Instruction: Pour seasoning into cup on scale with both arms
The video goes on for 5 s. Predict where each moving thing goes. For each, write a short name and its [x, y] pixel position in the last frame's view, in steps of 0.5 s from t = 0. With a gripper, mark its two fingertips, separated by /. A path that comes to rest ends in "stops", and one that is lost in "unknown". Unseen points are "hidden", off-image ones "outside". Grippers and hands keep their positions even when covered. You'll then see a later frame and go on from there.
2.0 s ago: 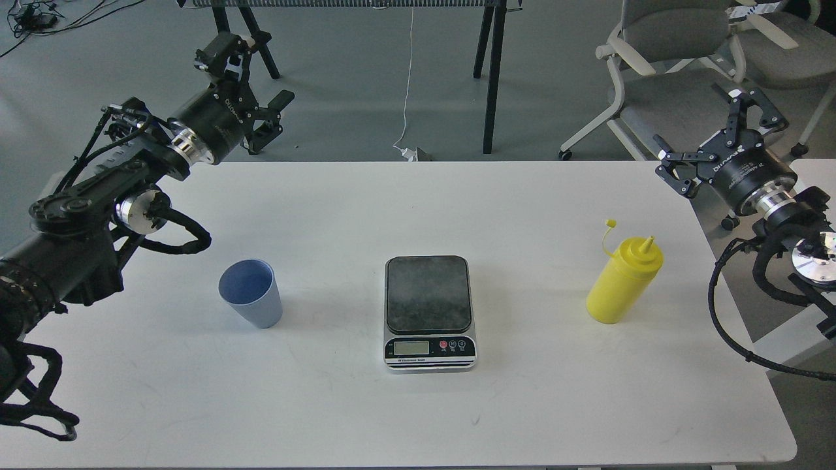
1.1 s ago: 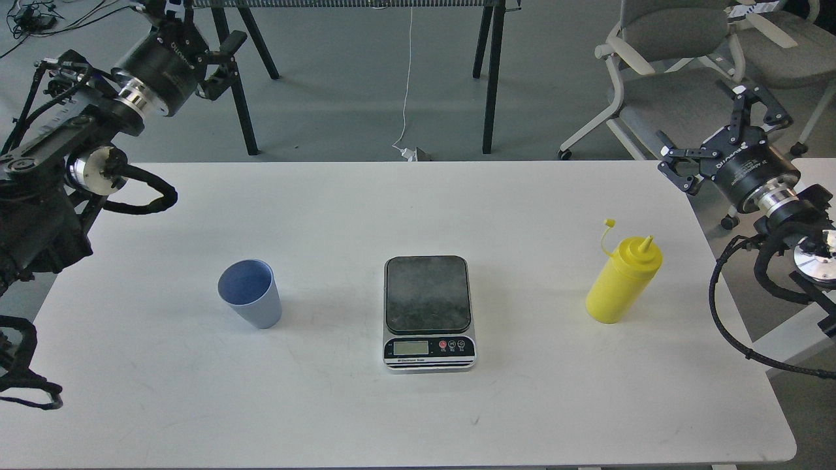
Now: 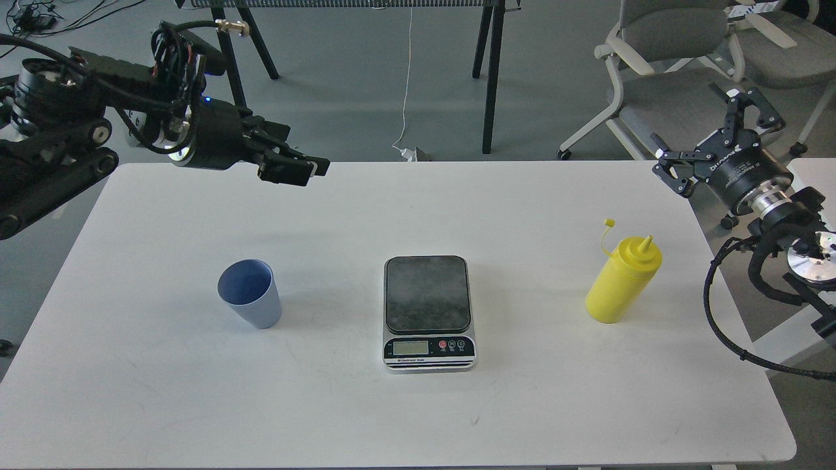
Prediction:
blue cup: [251, 292] [251, 292] [251, 292] [251, 292] [251, 292] [251, 292] [252, 295] [251, 277] [272, 249] [394, 236] [411, 254]
robot's left gripper: [325, 178]/[290, 144] [284, 253]/[262, 206] [249, 278]/[229, 232] [243, 285]/[220, 242] [249, 288]/[228, 249] [257, 289]/[238, 259] [247, 282]/[245, 279] [247, 278]/[247, 278] [258, 230]/[257, 230] [395, 227]/[394, 227] [417, 258]/[416, 258]
robot's right gripper: [714, 86]/[659, 131] [713, 90]/[658, 135] [712, 91]/[658, 136] [713, 92]/[659, 137] [716, 93]/[661, 138] [720, 93]/[665, 138] [720, 96]/[665, 140] [730, 101]/[675, 145] stops

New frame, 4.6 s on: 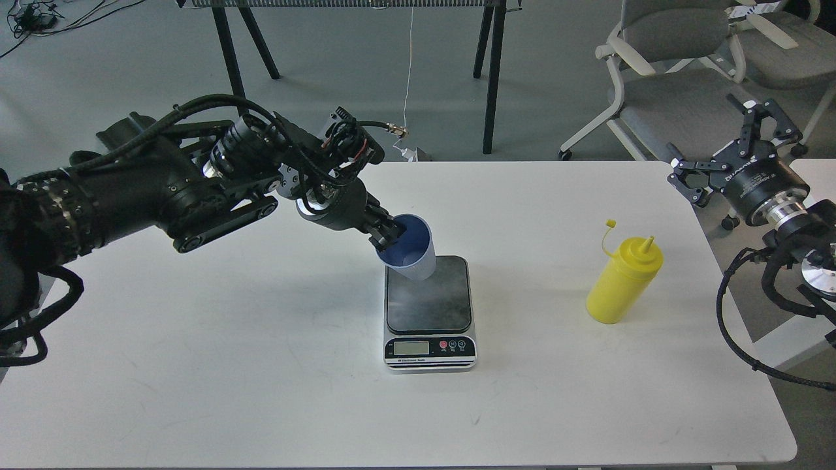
blue cup: [408, 247] [412, 256] [417, 266] [422, 272] [428, 269] stops
robot's left gripper: [401, 234]/[401, 233] [417, 259]/[417, 258] [421, 262]/[419, 259] [420, 265]/[414, 257] [425, 265]/[408, 239] [423, 169]/[389, 147] outside outside/[224, 22] outside/[231, 44] [239, 24]/[232, 69] [243, 31]/[236, 75]
robot's right gripper: [732, 97]/[675, 141] [732, 98]/[676, 142] [735, 98]/[678, 142] [735, 98]/[678, 142] [733, 98]/[676, 142] [734, 92]/[677, 137] [792, 41]/[722, 93] outside outside outside/[811, 276] [787, 293]/[726, 308]

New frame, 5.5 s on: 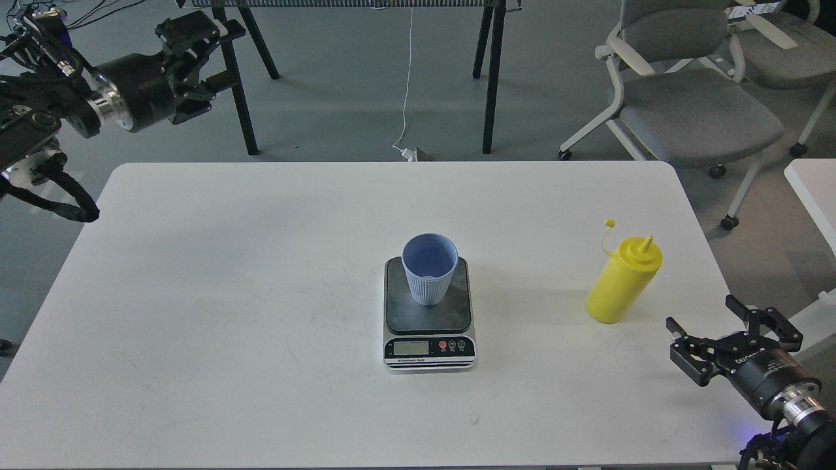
yellow squeeze bottle: [623, 279] [623, 279] [623, 279] [624, 277] [625, 266] [621, 263] [619, 259] [642, 124] [508, 94] [434, 126] [432, 136]
robot's left gripper: [242, 33]/[235, 77] [239, 45]/[232, 89] [235, 43]/[228, 88] [233, 51]/[227, 95] [232, 57]/[226, 101] [232, 67]/[225, 110] [231, 73]/[225, 116] [231, 70]/[226, 113] stops
robot's right gripper: [730, 299]/[675, 317] [695, 276]/[641, 296] [681, 268]/[628, 289] [672, 268]/[620, 289] [660, 251]/[609, 272] [637, 250]/[598, 269] [619, 253]/[617, 253] [633, 110]/[632, 111] [499, 69]/[499, 71] [426, 129]/[427, 130] [425, 142]/[426, 142]

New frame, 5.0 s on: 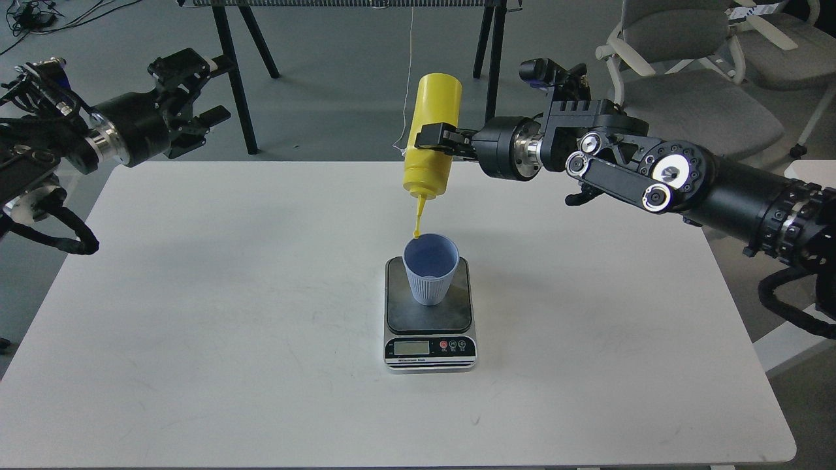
yellow squeeze bottle: [432, 136] [427, 131] [440, 88] [570, 13] [701, 75] [676, 210] [663, 243] [645, 262] [638, 265] stops
robot's left gripper: [231, 66]/[227, 110] [231, 67]/[227, 111] [231, 72]/[227, 116] [231, 74]/[226, 117] [232, 79]/[227, 122] [233, 82]/[227, 125] [233, 85]/[228, 128] [232, 84]/[226, 127] [232, 85]/[227, 128] [233, 85]/[228, 128] [251, 87]/[246, 130]
robot's right gripper: [425, 142]/[426, 142] [423, 145]/[424, 146] [416, 89]/[416, 90] outside [706, 71]/[705, 71] [681, 199]/[679, 199] [669, 239]/[667, 239] [665, 254]/[632, 256] [664, 266]/[610, 272] [681, 279]/[625, 290] [772, 307]/[708, 332]

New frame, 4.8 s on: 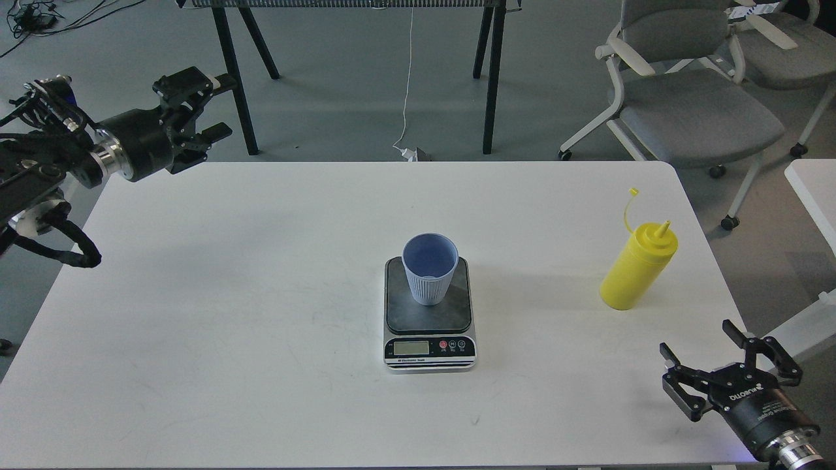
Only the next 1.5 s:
robot's left gripper: [234, 85]/[228, 128] [277, 77]/[273, 121] [271, 50]/[273, 98] [241, 55]/[248, 104]
robot's right gripper: [718, 322]/[660, 340] outside/[803, 218] outside/[799, 100] [763, 52]/[701, 100]

